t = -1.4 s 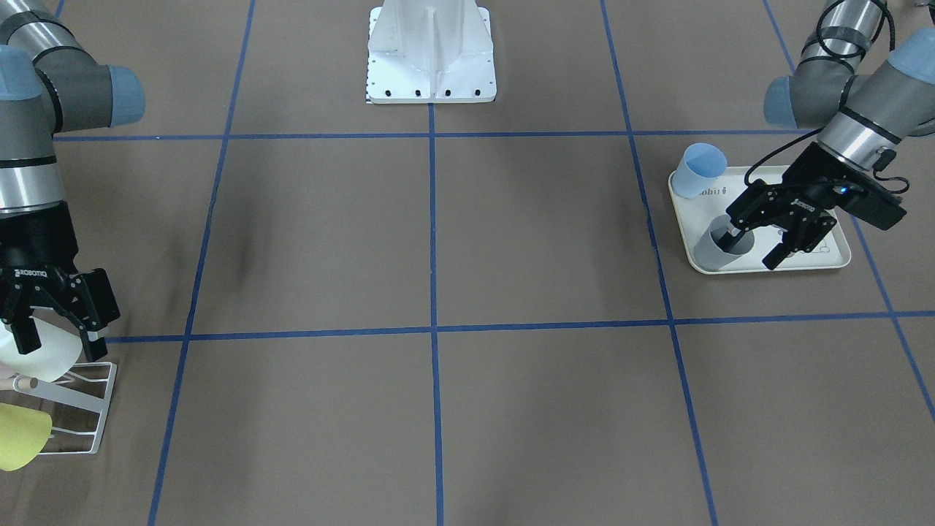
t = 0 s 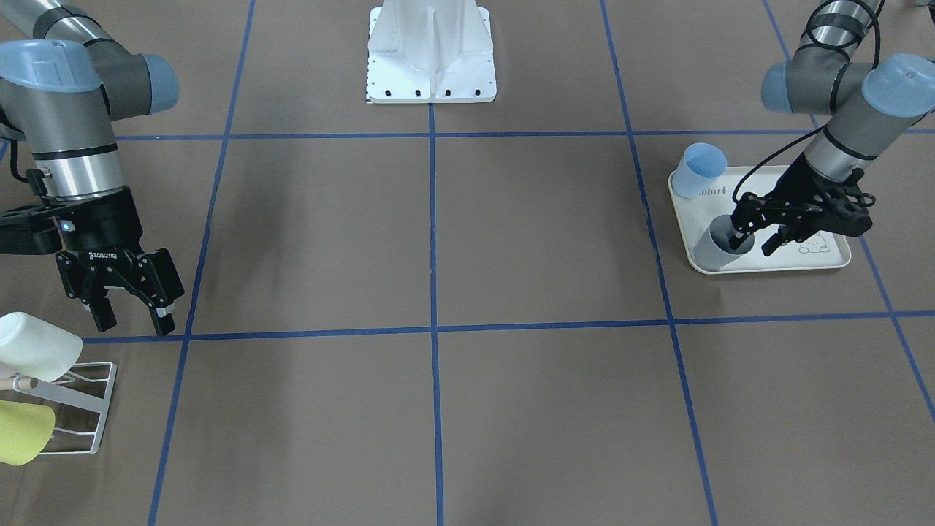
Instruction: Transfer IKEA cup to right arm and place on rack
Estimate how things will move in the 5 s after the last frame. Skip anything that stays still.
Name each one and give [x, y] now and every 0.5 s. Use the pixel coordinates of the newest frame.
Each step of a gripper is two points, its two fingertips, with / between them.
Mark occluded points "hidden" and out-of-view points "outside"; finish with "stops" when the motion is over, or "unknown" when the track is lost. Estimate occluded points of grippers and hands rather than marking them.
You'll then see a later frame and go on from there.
grey cup: [719, 244] [711, 243] [703, 243] [663, 240] [592, 235] [546, 209] [522, 166] [504, 139] [487, 115] [472, 92] [470, 93]
robot's left gripper: [766, 254]/[730, 246] [746, 249]/[742, 248] [739, 238]/[738, 238] [702, 246]/[701, 246] [619, 235]/[618, 236] [557, 217]/[557, 216] [536, 173]/[536, 172] [519, 139]/[519, 139] [503, 122]/[503, 121] [487, 101]/[487, 100] [485, 96]/[485, 95]
robot's right gripper: [164, 334]/[110, 330] [166, 334]/[111, 329] [189, 328]/[134, 326] [272, 288]/[221, 293] [373, 213]/[329, 228] [445, 130]/[415, 152] [454, 101]/[436, 125] [456, 88]/[444, 112] [457, 82]/[446, 107] stops

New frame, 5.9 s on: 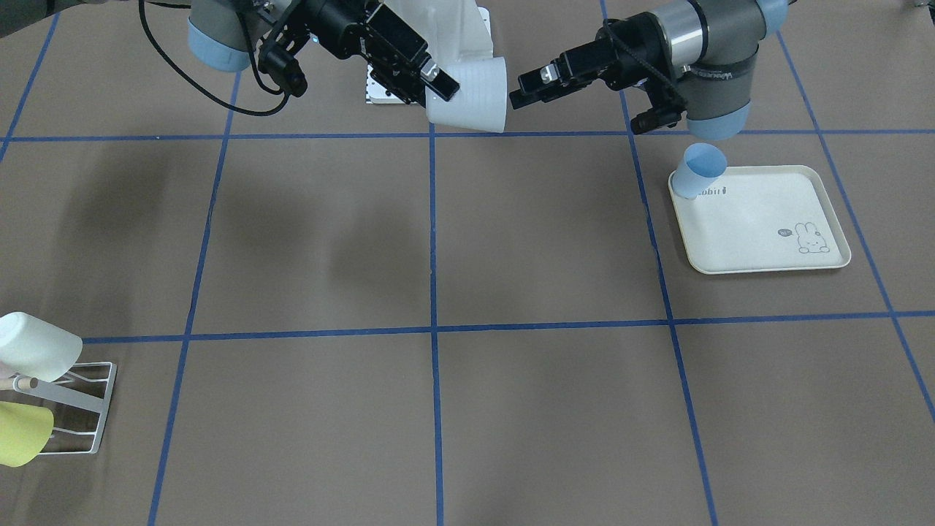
grey cup: [466, 95] [407, 210] hidden hidden hidden hidden hidden hidden hidden hidden hidden
robot's left gripper: [510, 103]/[518, 87] [563, 160]/[554, 144] [621, 216]/[590, 203] [672, 248]/[631, 241] [691, 251]/[646, 245] [690, 248]/[645, 242] [689, 244]/[643, 237] [690, 245]/[644, 238] [693, 244]/[647, 237] [711, 242]/[666, 236] [753, 198]/[699, 198]
robot's right gripper: [453, 98]/[446, 116] [405, 201]/[382, 217] [278, 312]/[234, 314] [53, 428]/outside outside outside outside outside outside outside outside

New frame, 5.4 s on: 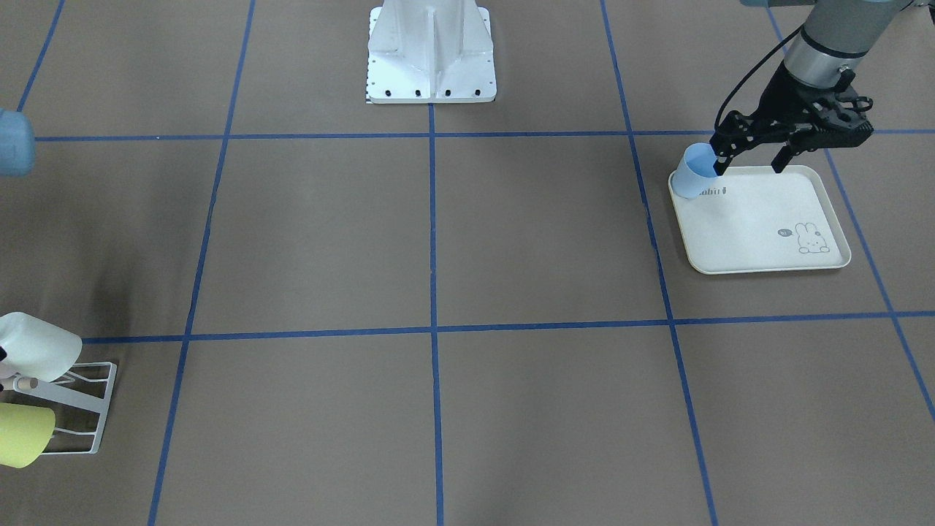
light blue cup: [698, 171] [698, 171] [698, 171] [698, 171] [698, 171] [698, 171] [673, 173] [638, 175] [602, 178] [566, 198] [530, 218]
robot's left gripper: [773, 171]/[719, 173] [776, 152]/[726, 151] [753, 147]/[706, 145] [748, 149]/[702, 147] [742, 154]/[700, 152] [731, 156]/[694, 154] [710, 158]/[706, 157] [691, 147]/[690, 147] [625, 167]/[623, 167] [562, 187]/[560, 187] [532, 209]/[531, 209]
robot's right gripper: outside [47, 368]/outside [60, 351]/outside [62, 347]/outside [66, 346]/outside [66, 347]/outside [69, 347]/outside [90, 345]/[23, 346] [152, 327]/[93, 326] [203, 297]/[151, 297] [242, 271]/[198, 271]

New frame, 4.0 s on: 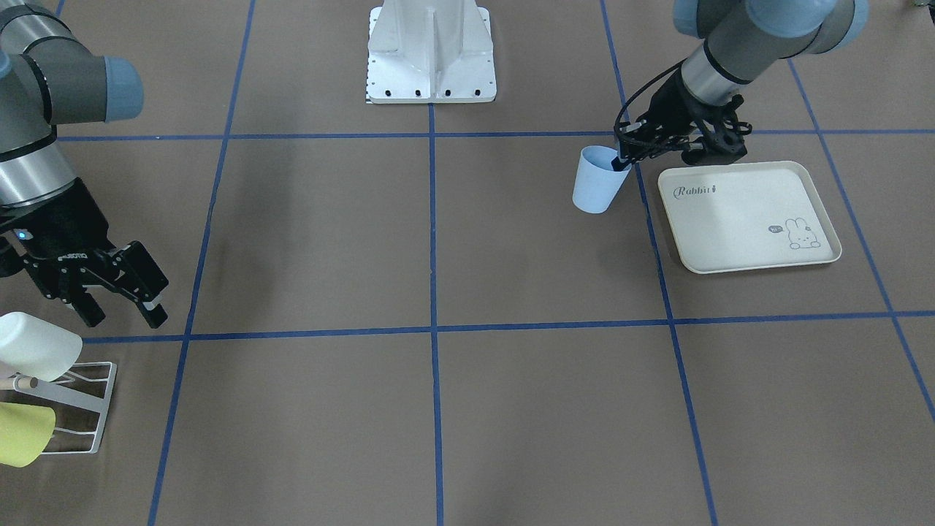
light blue cup: [599, 178] [563, 199] [527, 220] [502, 209] [482, 189] [462, 170] [446, 154] [438, 145] [434, 141] stops
robot's left gripper: [618, 169]/[617, 169] [558, 189]/[557, 189] [531, 210]/[530, 210] [515, 207]/[514, 207] [482, 183]/[482, 183] [465, 164]/[465, 163] [446, 144]/[446, 144] [440, 137]/[441, 136] [435, 132]/[435, 131] [433, 131]/[433, 130] [432, 134]/[435, 123]
robot's right gripper: [157, 324]/[99, 324] [206, 294]/[156, 294] [245, 270]/[201, 269] [298, 244]/[268, 242] [358, 201]/[342, 199] [384, 177]/[378, 172] [399, 173]/[393, 167] [405, 171]/[398, 164] [411, 167]/[402, 161] [417, 166]/[409, 161] [421, 165]/[414, 161]

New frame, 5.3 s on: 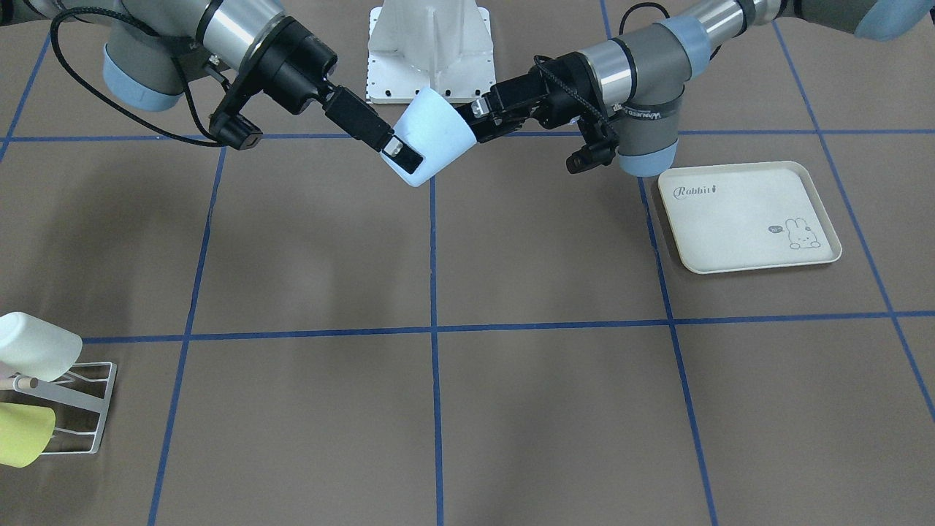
light blue cup: [428, 137] [329, 211] [179, 300] [56, 373] hidden hidden hidden hidden hidden hidden hidden
robot's left gripper: [443, 140]/[448, 121] [502, 179]/[513, 162] [602, 237]/[608, 221] [692, 286]/[677, 278] [754, 323]/[719, 324] [800, 326]/[749, 329] [811, 320]/[755, 323] stops
robot's right gripper: [417, 166]/[411, 163] [325, 229]/[320, 230] [161, 327]/[140, 324] [13, 413]/outside outside outside outside outside outside outside outside

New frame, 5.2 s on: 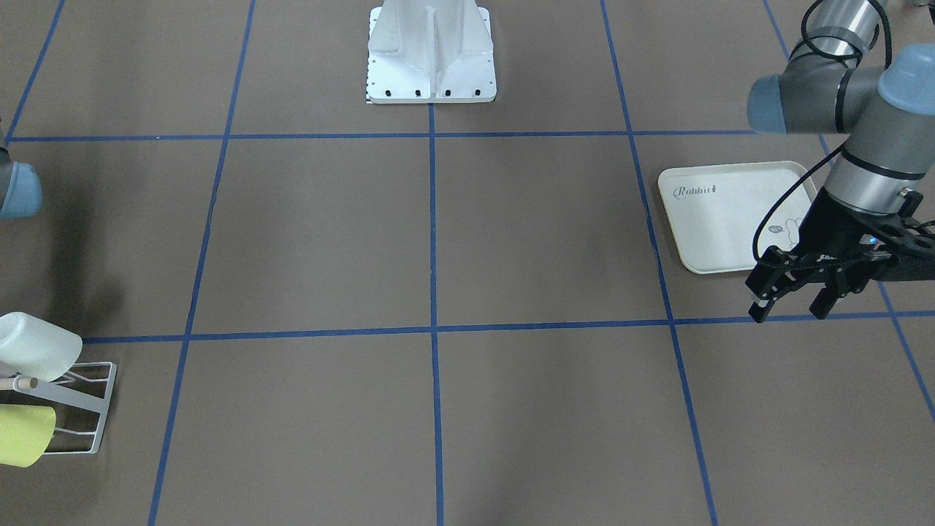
robot's left gripper: [814, 316]/[758, 318] [835, 316]/[773, 314] [853, 316]/[788, 312] outside/[890, 296] outside outside outside outside outside stops

